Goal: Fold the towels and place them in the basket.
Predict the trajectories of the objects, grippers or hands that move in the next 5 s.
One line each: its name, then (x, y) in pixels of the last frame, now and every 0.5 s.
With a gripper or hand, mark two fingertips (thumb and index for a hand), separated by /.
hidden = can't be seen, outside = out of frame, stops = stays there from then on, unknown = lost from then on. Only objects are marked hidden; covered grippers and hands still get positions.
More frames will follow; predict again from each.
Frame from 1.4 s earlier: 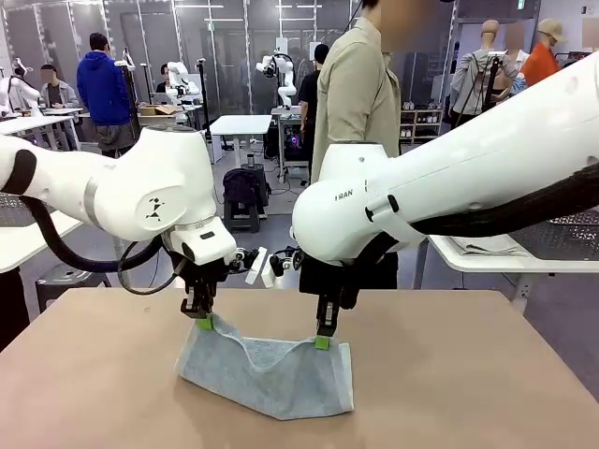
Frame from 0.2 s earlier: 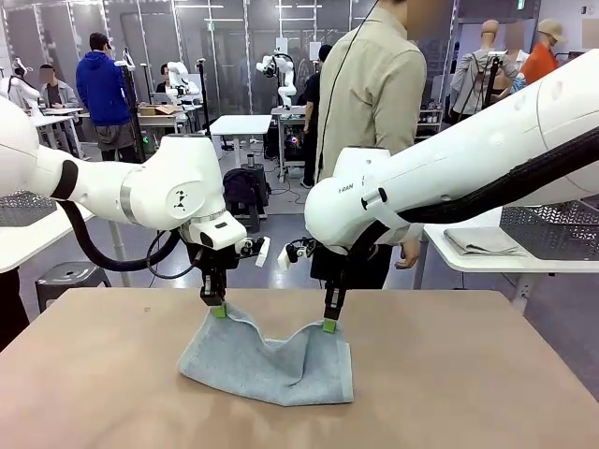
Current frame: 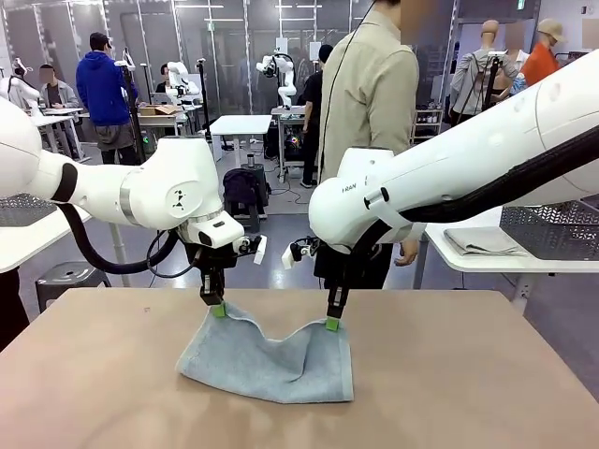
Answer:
gray-blue towel: hidden hidden hidden hidden (421, 171) (421, 173) (421, 177) hidden (489, 136) hidden hidden
hand on the left: (402, 253)/(395, 264) outside outside outside (433, 134)/(440, 138) (441, 133)/(448, 137) (440, 141)/(448, 146) (449, 148)/(458, 152) (503, 106)/(509, 110) outside outside
hand on the right: outside outside outside (428, 124)/(435, 127) (429, 120)/(436, 124) outside (428, 136)/(435, 141) (431, 136)/(439, 140) (467, 98)/(475, 104) outside outside
robot's left gripper: (221, 315)/(222, 314) (215, 322)/(216, 317) (212, 325)/(214, 310) (207, 321)/(208, 301) (138, 339)/(157, 307) (125, 346)/(153, 313) (108, 354)/(143, 320) (109, 347)/(142, 316) stops
robot's right gripper: (331, 327)/(330, 328) (334, 327)/(334, 327) (336, 317)/(332, 329) (338, 310)/(331, 324) (363, 341)/(352, 349) (377, 358)/(355, 355) (375, 362)/(355, 361) (363, 359)/(325, 347) (341, 357)/(295, 329) (357, 341)/(311, 324) (354, 332)/(309, 317)

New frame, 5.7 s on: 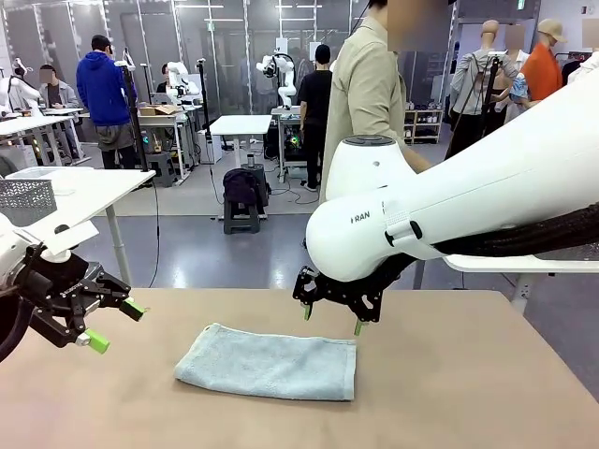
light blue towel: (269, 365) (269, 365) (269, 365) (269, 365) (269, 365) (269, 365) (269, 365) (270, 365) (271, 365) (292, 361) (289, 358)
gray-blue towel: hidden (437, 198) (438, 201) (438, 201) (438, 201) (446, 190) (453, 195) (448, 198) (444, 201) (447, 209) hidden
hand on the left: outside outside (474, 193)/(480, 203) (469, 199)/(474, 210) (469, 197)/(474, 208) (445, 193)/(444, 203) (435, 195)/(433, 205) (445, 196)/(442, 207) (454, 198)/(451, 210) (466, 205)/(462, 217) outside
hand on the right: outside outside outside outside outside (435, 167)/(449, 168) (449, 176)/(462, 178) (444, 180)/(457, 186) (439, 184)/(451, 194) outside outside
robot's right gripper: (354, 332)/(309, 317) (360, 345)/(314, 332) (364, 370)/(319, 357) (358, 376)/(316, 364) (361, 377)/(320, 366) (357, 379)/(326, 370) (354, 377)/(334, 371) (348, 374)/(340, 372) (346, 372)/(343, 371) (365, 362)/(363, 362) (363, 336)/(360, 336)

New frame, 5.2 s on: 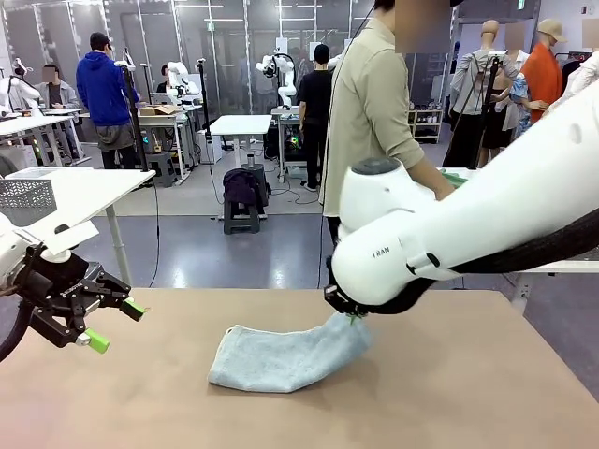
light blue towel: (287, 356) (272, 361) (261, 365) (256, 367) (254, 368) stops
robot's right gripper: (355, 323)/(352, 323) (308, 321)/(306, 321) (266, 339)/(264, 338) (254, 342)/(252, 342) (243, 349)/(236, 345) (243, 344)/(224, 330) (282, 349)/(256, 339) (376, 324)/(345, 321) (374, 326)/(343, 323) (375, 326)/(344, 323) (371, 330)/(341, 326)

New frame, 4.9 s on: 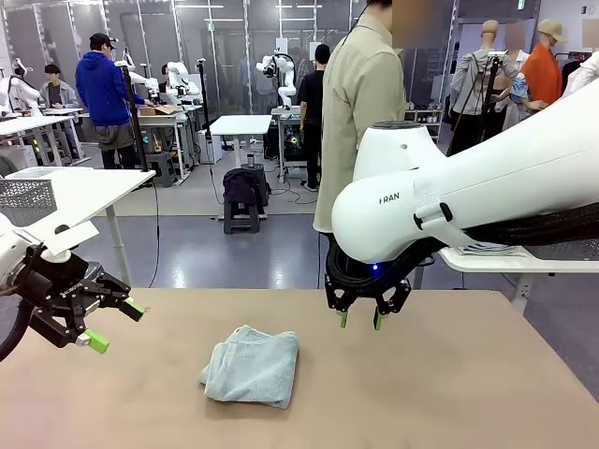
light blue towel: (251, 368) (251, 368) (251, 368) (251, 368) (251, 368) (250, 368) (249, 368) (250, 368) (252, 367) (271, 357) (333, 323)
green towel with loop: hidden (443, 179) (443, 179) (443, 166) (433, 155) (419, 156) (402, 160) (382, 163) (357, 169) (329, 180) (322, 182)
hand on the left: outside outside (385, 220)/(378, 229) (391, 214)/(381, 224) (419, 176)/(414, 186) (414, 167)/(411, 178) (403, 166)/(398, 178) (382, 168)/(379, 181) (353, 174)/(352, 187) (320, 186)/(317, 197) (312, 189)/(308, 199)
hand on the right: outside (418, 160)/(429, 160) (425, 164)/(435, 166) (430, 147)/(442, 146) (424, 127)/(436, 122) (413, 128)/(418, 126) (401, 135)/(398, 138) (375, 144)/(371, 155) (339, 153)/(337, 172) (297, 158)/(296, 176) (285, 160)/(286, 177)
robot's right gripper: (374, 326)/(344, 323) (338, 365)/(308, 356) (311, 381)/(283, 368) (303, 375)/(277, 362) (297, 374)/(273, 361) (293, 377)/(274, 368) (285, 373)/(281, 371) (285, 370)/(282, 369) (285, 370)/(282, 369) (297, 359)/(294, 358) (358, 319)/(355, 318)

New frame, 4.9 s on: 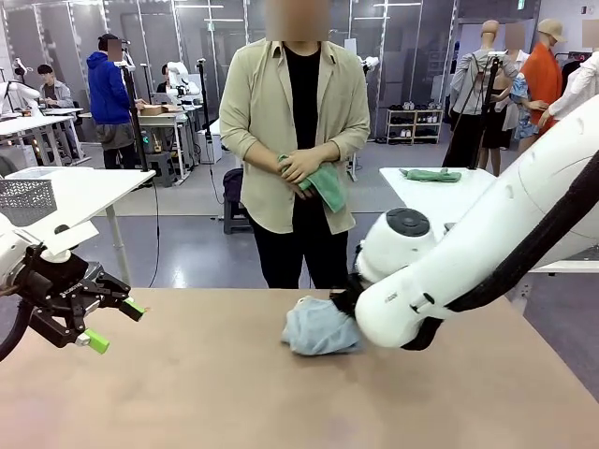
light blue towel: (324, 326) (371, 310) (435, 302) (459, 309) (469, 312) stops
green towel with loop: (319, 181) (333, 183) (353, 183) (335, 185) (307, 189) (283, 195) (285, 195) (301, 195) (317, 202) (312, 217) (290, 220)
hand on the left: (310, 189)/(305, 198) (322, 189)/(317, 199) (343, 190)/(338, 199) (326, 192)/(320, 202) (296, 196)/(291, 206) (269, 200)/(265, 210) (274, 201)/(270, 211) (288, 200)/(285, 212) (295, 195)/(294, 207) (272, 177)/(273, 188) (220, 139)/(216, 151)
hand on the right: (283, 160)/(284, 177) (297, 160)/(297, 176) (318, 162)/(318, 177) (299, 163)/(297, 177) (269, 166)/(266, 179) (242, 171)/(239, 184) (244, 172)/(241, 185) (264, 169)/(259, 182) (308, 171)/(301, 182) (354, 177)/(350, 185) (361, 143)/(363, 154)
robot's right gripper: (347, 323)/(345, 322) (396, 305)/(394, 304) (455, 296)/(453, 295) (498, 304)/(489, 303) (502, 299)/(475, 297) (546, 259)/(512, 255) (563, 240)/(520, 236) (546, 253)/(503, 249) stops

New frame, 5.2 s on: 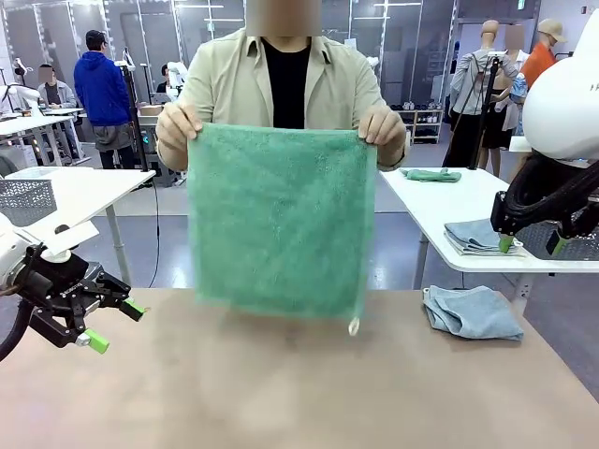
green towel with loop: (281, 221) (277, 318) (275, 376) stops
green towel: (431, 175) (431, 175) (431, 175) (431, 175) (431, 175) hidden hidden hidden hidden (424, 166) (418, 190)
hand on the left: (199, 124)/(194, 137) (213, 243)/(207, 255) (243, 300)/(236, 312) (292, 267)/(289, 281) (330, 242)/(332, 256) (358, 226)/(358, 238) outside outside outside outside (441, 164)/(440, 174)
hand on the right: (363, 129)/(369, 141) (349, 244)/(356, 253) (351, 294)/(361, 305) (371, 253)/(382, 268) (376, 237)/(385, 248) outside outside outside outside (420, 141)/(430, 141) (418, 152)/(426, 158)
robot's left gripper: (108, 349)/(141, 318) (108, 349)/(141, 318) (108, 349)/(141, 318) (138, 342)/(165, 311) (151, 384)/(178, 342) (174, 399)/(195, 352) (168, 396)/(182, 350) (169, 396)/(183, 351) (160, 399)/(173, 355) (159, 420)/(173, 376) outside/(171, 403)
robot's right gripper: (547, 253)/(504, 249) (547, 253)/(504, 249) (547, 253)/(504, 249) (508, 221)/(470, 228) (417, 238)/(398, 259) (367, 310)/(361, 341) (353, 319)/(351, 352) (353, 320)/(351, 352) (357, 360)/(359, 397) (356, 406)/(358, 447) (347, 414)/outside

